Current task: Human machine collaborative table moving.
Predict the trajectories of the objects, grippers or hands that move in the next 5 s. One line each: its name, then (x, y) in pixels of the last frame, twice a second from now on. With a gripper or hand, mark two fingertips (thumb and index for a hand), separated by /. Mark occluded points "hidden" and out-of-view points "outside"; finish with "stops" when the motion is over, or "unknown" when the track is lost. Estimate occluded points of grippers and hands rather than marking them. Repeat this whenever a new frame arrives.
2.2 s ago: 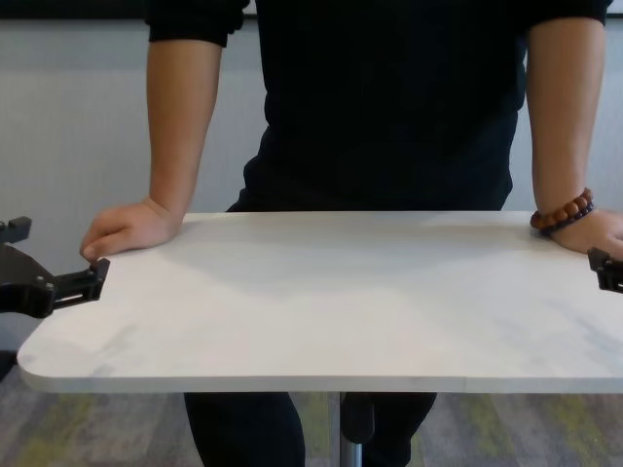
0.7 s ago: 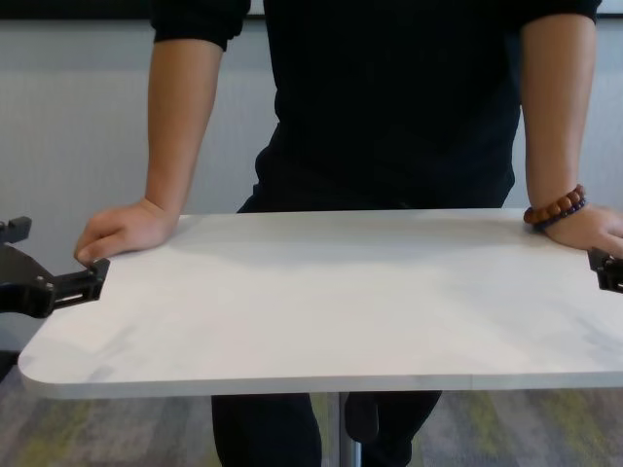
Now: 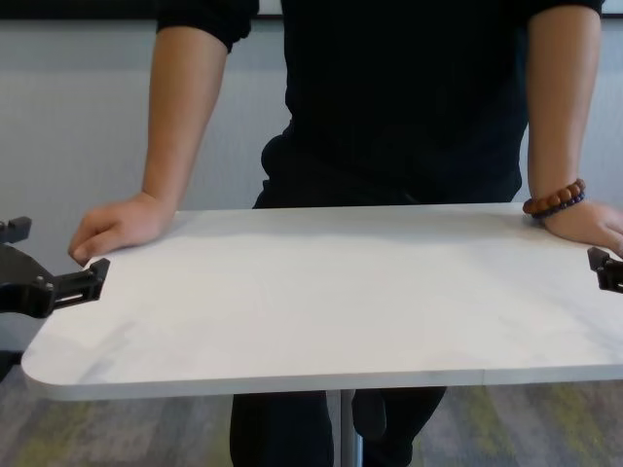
left gripper: (27, 224)/(103, 264) (15, 241)/(90, 274) (2, 259)/(78, 284) outside outside outside (65, 334)/(110, 445) (82, 343)/(120, 456) (108, 354)/(141, 461) (137, 361)/(164, 460) (156, 362)/(180, 455)
right gripper: (621, 219)/(594, 253) (621, 234)/(603, 264) (621, 250)/(612, 275) outside outside outside outside (621, 341)/(603, 442) (621, 339)/(601, 437) (621, 344)/(598, 440) (621, 356)/(588, 451)
hand on the left: (78, 255)/(75, 260) (106, 244)/(92, 247) (134, 234)/(109, 234) (171, 226)/(93, 218) (217, 211)/(136, 225) (221, 204)/(149, 228) (217, 200)/(154, 224) (211, 202)/(156, 223) (208, 208)/(154, 224) stops
hand on the right: (621, 252)/(621, 253) (606, 247)/(615, 250) (589, 241)/(607, 247) (565, 234)/(613, 246) (546, 225)/(608, 243) (543, 223)/(604, 247) (547, 224)/(599, 251) (548, 224)/(591, 247) (530, 218)/(588, 244) (517, 215)/(587, 243) (513, 215)/(585, 242)

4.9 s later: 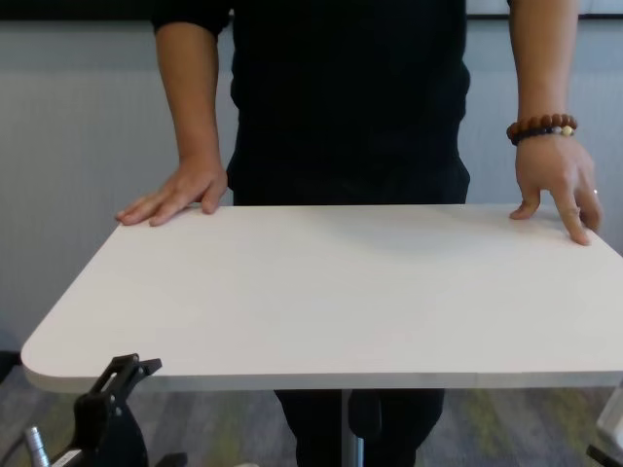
left gripper: (159, 364)/(182, 458) (147, 352)/(173, 444) (141, 345)/(169, 435) (134, 338)/(164, 426) (131, 331)/(162, 417) (137, 327)/(167, 411) (142, 324)/(173, 406) (145, 318)/(177, 399) stops
right gripper: (621, 354)/(590, 450) (621, 364)/(579, 454) (621, 362)/(578, 452) (619, 360)/(576, 449) (616, 359)/(575, 448) (615, 361)/(573, 450) (618, 361)/(573, 453) (618, 362)/(571, 454) (616, 361)/(567, 452) (615, 359)/(564, 449) (618, 352)/(571, 440)

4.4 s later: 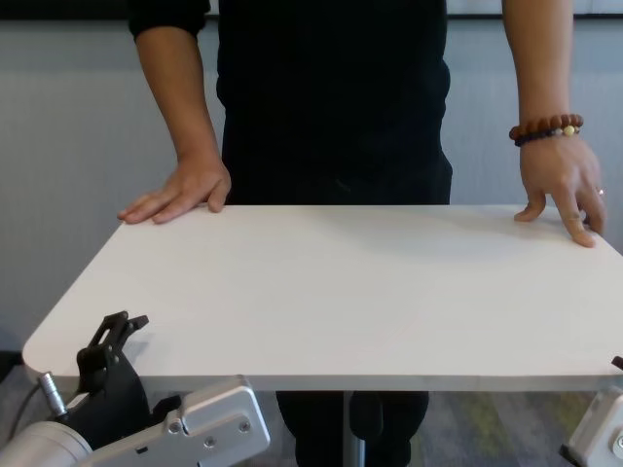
right gripper: (614, 361)/(563, 450) (618, 353)/(569, 441) (621, 345)/(576, 433) (621, 336)/(580, 423) (620, 325)/(581, 413) (620, 318)/(582, 407) (620, 314)/(580, 406) (619, 311)/(577, 408) (618, 309)/(572, 413) stops

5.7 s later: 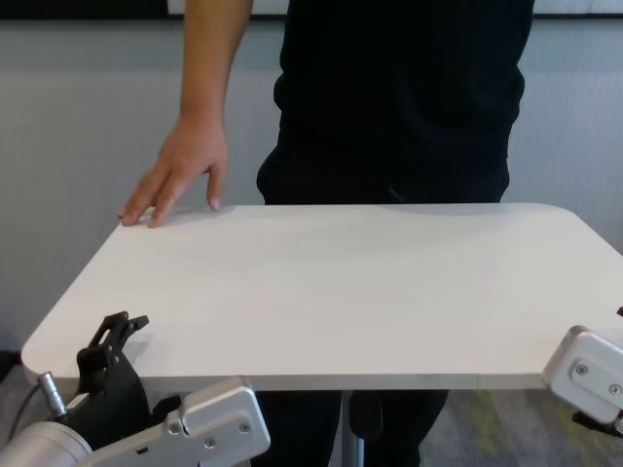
white pedestal table: (347, 296) (347, 296) (347, 297) (347, 297) (347, 297) (347, 297) (349, 290) (354, 270) (358, 251) (360, 241) (364, 235)
left gripper: (146, 320)/(178, 401) (149, 326)/(173, 388) (152, 332)/(168, 375) (154, 336)/(165, 368) (154, 337)/(165, 368) (155, 338)/(165, 368) (160, 327)/(170, 356) (171, 295)/(180, 324) (179, 270)/(188, 298) (178, 260)/(187, 288) (184, 251)/(193, 279)
right gripper: (618, 310)/(574, 416) (613, 318)/(581, 395) (608, 325)/(589, 374) (604, 330)/(593, 361) (604, 330)/(593, 361) (604, 330)/(593, 361) (612, 321)/(599, 352) (614, 297)/(603, 328) (616, 277)/(605, 307) (617, 266)/(606, 296) (613, 261)/(603, 290)
hand on the left: (214, 207)/(153, 226) (188, 209)/(142, 224) (161, 212)/(130, 222) (146, 214)/(126, 221) (148, 216)/(132, 220) (151, 219)/(137, 220) (156, 216)/(136, 216) (162, 196)/(138, 198) (167, 176)/(139, 181) (171, 164)/(137, 170) (180, 160)/(146, 166)
hand on the right: outside outside outside (576, 216)/(598, 234) (579, 227)/(602, 239) (582, 237)/(605, 243) (587, 233)/(611, 240) (600, 219)/(618, 223) (613, 203)/(621, 207) (621, 192)/(621, 197) (621, 187)/(621, 192)

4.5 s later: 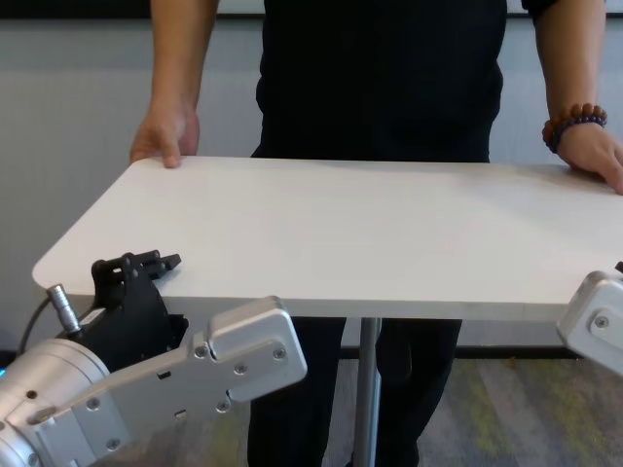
white pedestal table: (360, 241) (364, 235) (370, 229) (376, 223) (382, 217) (385, 218) (387, 220) (388, 223) (387, 230) (385, 236) (384, 237)
left gripper: (178, 260)/(187, 288) (184, 251)/(193, 279) (194, 244)/(203, 271) (207, 238)/(215, 264) (219, 232)/(227, 256) (223, 232)/(231, 256) (225, 233)/(232, 257) (227, 234)/(234, 258) (227, 244)/(234, 268) (228, 250)/(235, 273) (229, 250)/(236, 273)
right gripper: (617, 266)/(606, 296) (613, 261)/(603, 290) (607, 254)/(598, 282) (601, 247)/(593, 273) (594, 239)/(587, 264) (590, 238)/(583, 263) (586, 239)/(579, 263) (582, 239)/(575, 264) (575, 251)/(569, 275) (571, 262)/(564, 285) (570, 268)/(563, 291)
hand on the left: (171, 164)/(137, 170) (180, 160)/(146, 166) (187, 156)/(154, 162) (195, 153)/(162, 159) (202, 149)/(170, 155) (205, 152)/(173, 158) (206, 157)/(175, 162) (207, 161)/(177, 166) (206, 166)/(177, 169) stops
hand on the right: (621, 192)/(621, 197) (621, 187)/(621, 192) (621, 183)/(621, 188) (621, 178)/(621, 182) (621, 173)/(621, 177) (620, 175)/(621, 179) (616, 178)/(621, 183) (613, 182)/(621, 187) (607, 189)/(616, 192) (601, 197)/(609, 200) (597, 203)/(605, 206)

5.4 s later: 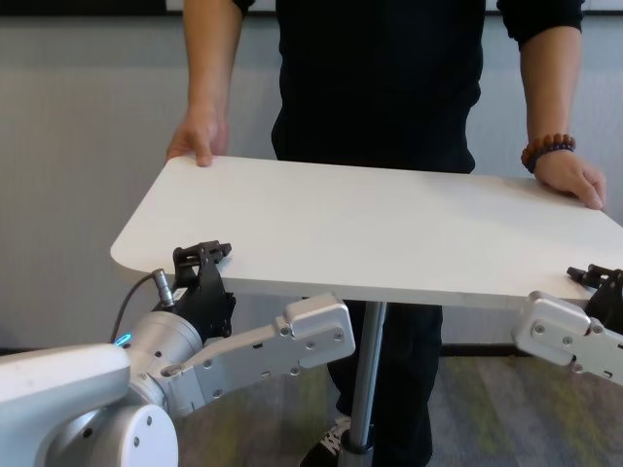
white pedestal table: (384, 238) (384, 238) (384, 238) (384, 238) (384, 238) (381, 238) (375, 239) (369, 240) (364, 242) (360, 245) (355, 248)
left gripper: (229, 249)/(236, 272) (228, 249)/(235, 272) (228, 248)/(235, 271) (229, 247)/(235, 271) (229, 246)/(236, 270) (228, 241)/(238, 275) (226, 233)/(240, 284) (223, 224)/(242, 292) (206, 223)/(242, 300) (179, 226)/(241, 307) (153, 229)/(239, 313)
right gripper: (569, 271)/(563, 295) (570, 270)/(563, 294) (571, 270)/(565, 293) (571, 270)/(565, 294) (571, 271)/(565, 294) (573, 269)/(563, 302) (575, 264)/(560, 314) (576, 260)/(557, 326) (575, 259)/(544, 331) (571, 261)/(525, 331) (567, 264)/(506, 331)
hand on the left: (203, 163)/(173, 167) (188, 174)/(154, 183) (158, 191)/(142, 201) (158, 190)/(143, 200) (159, 189)/(144, 198) (156, 190)/(142, 198) (151, 191)/(138, 199) (147, 192)/(135, 200) (142, 196)/(131, 204) (138, 202)/(127, 210) (133, 208)/(123, 216)
hand on the right: (596, 206)/(604, 209) (598, 206)/(605, 209) (600, 206)/(605, 209) (600, 207)/(606, 210) (600, 207)/(606, 210) (598, 207)/(604, 210) (593, 208)/(600, 211) (588, 208)/(595, 211) (582, 208)/(590, 211) (576, 207)/(584, 211) (569, 206)/(578, 210)

